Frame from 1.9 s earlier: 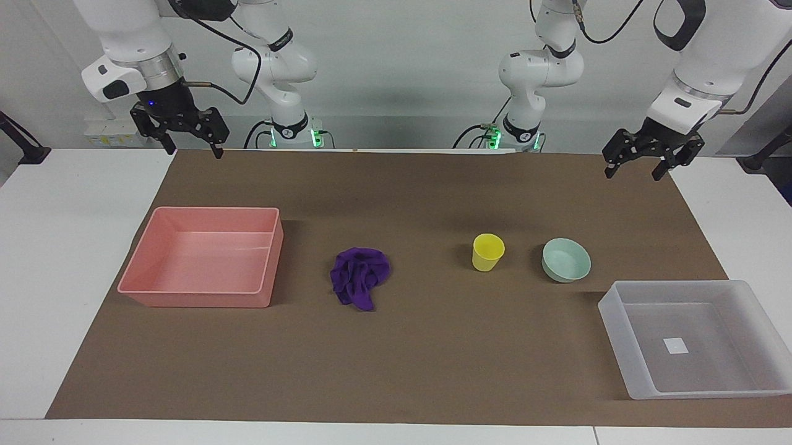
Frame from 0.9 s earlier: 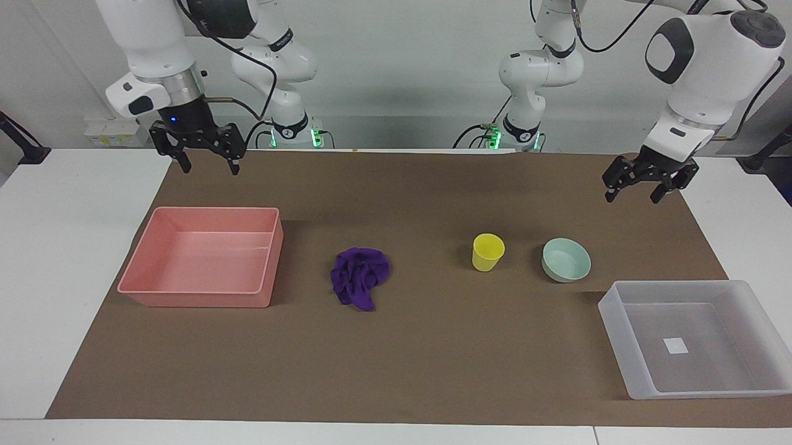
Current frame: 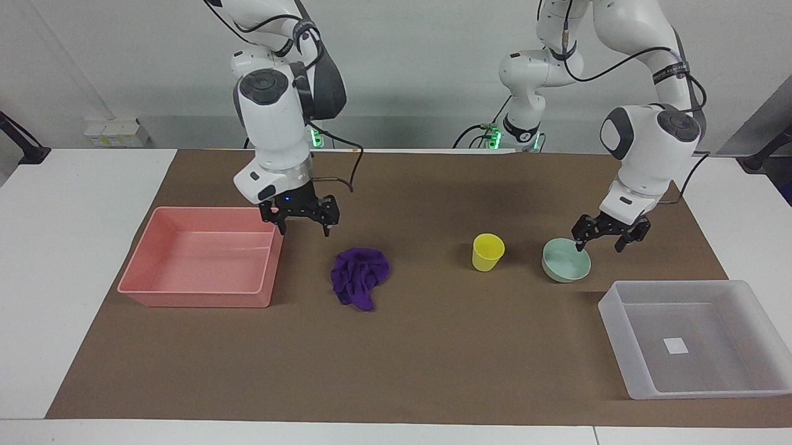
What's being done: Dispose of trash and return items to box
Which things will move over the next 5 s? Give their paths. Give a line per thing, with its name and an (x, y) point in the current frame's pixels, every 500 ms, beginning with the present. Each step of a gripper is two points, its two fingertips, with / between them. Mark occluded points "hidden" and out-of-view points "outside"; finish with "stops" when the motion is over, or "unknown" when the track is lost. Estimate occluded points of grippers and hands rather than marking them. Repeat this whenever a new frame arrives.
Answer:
purple cloth: (359, 277) (359, 277) (360, 278) (359, 278) (342, 267) (281, 238) (219, 228) (212, 243) (220, 258) stops
mint green bowl: (566, 260) (566, 260) (568, 260) (590, 260) (633, 286) (682, 333) (681, 342) (676, 341) stops
robot's left gripper: (572, 258)/(607, 258) (566, 268)/(587, 268) (584, 265)/(585, 265) (629, 265)/(631, 265) (687, 305)/(689, 305) (708, 337)/(709, 337) (699, 338)/(700, 338) (689, 338)/(708, 335) (673, 308)/(718, 307) (580, 260)/(621, 261) (518, 252)/(555, 255)
robot's right gripper: (304, 248)/(342, 249) (331, 272)/(366, 271) (341, 277)/(368, 276) (351, 274)/(354, 274) (322, 249)/(326, 249) (269, 221)/(273, 221) (200, 219)/(204, 220) (204, 240)/(208, 241) (211, 255)/(215, 256) (199, 253)/(225, 256) (207, 235)/(244, 237)

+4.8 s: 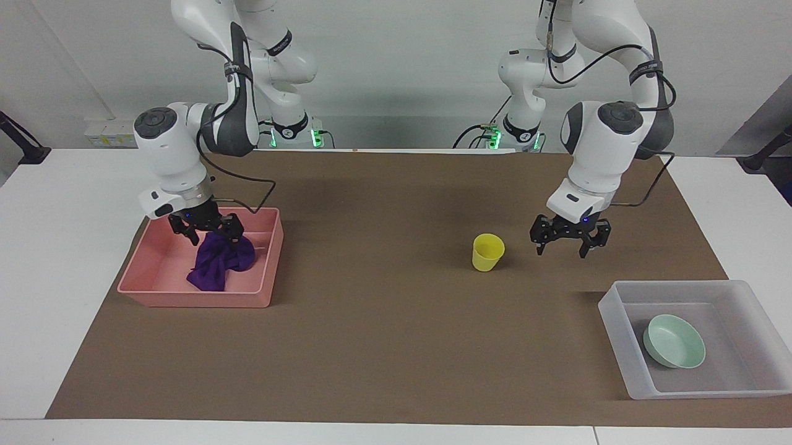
yellow cup: (488, 252) (488, 252) (488, 252) (488, 252) (522, 259) (638, 286) (677, 304) (688, 331) (685, 335) stops
robot's left gripper: (540, 252)/(579, 254) (499, 252)/(533, 255) (490, 253)/(503, 254) (506, 254)/(507, 254) (592, 272)/(594, 272) (674, 285)/(675, 285) (699, 316)/(700, 316) (702, 325)/(703, 325) (691, 330)/(692, 330) (688, 320)/(717, 316) (633, 264)/(675, 265)
robot's right gripper: (197, 245)/(233, 248) (203, 215)/(242, 217) (179, 177)/(222, 180) (171, 152)/(215, 156) stops

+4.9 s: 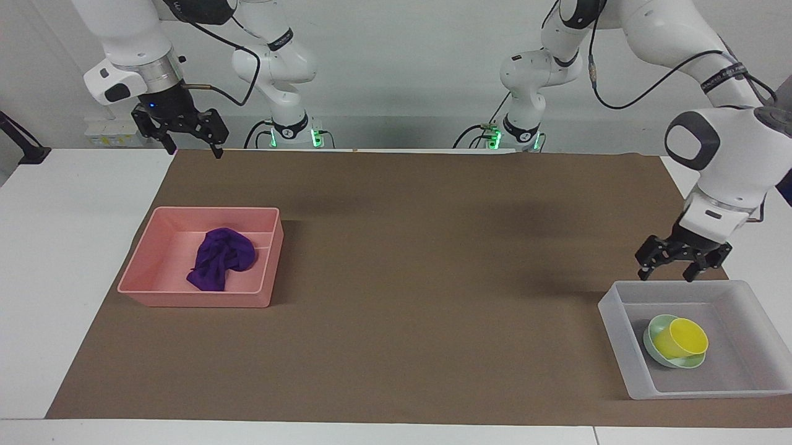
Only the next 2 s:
robot's left gripper: (645, 275)/(686, 276) (586, 213)/(630, 218) (573, 175)/(617, 180) (593, 167)/(639, 170) (598, 167)/(644, 170)

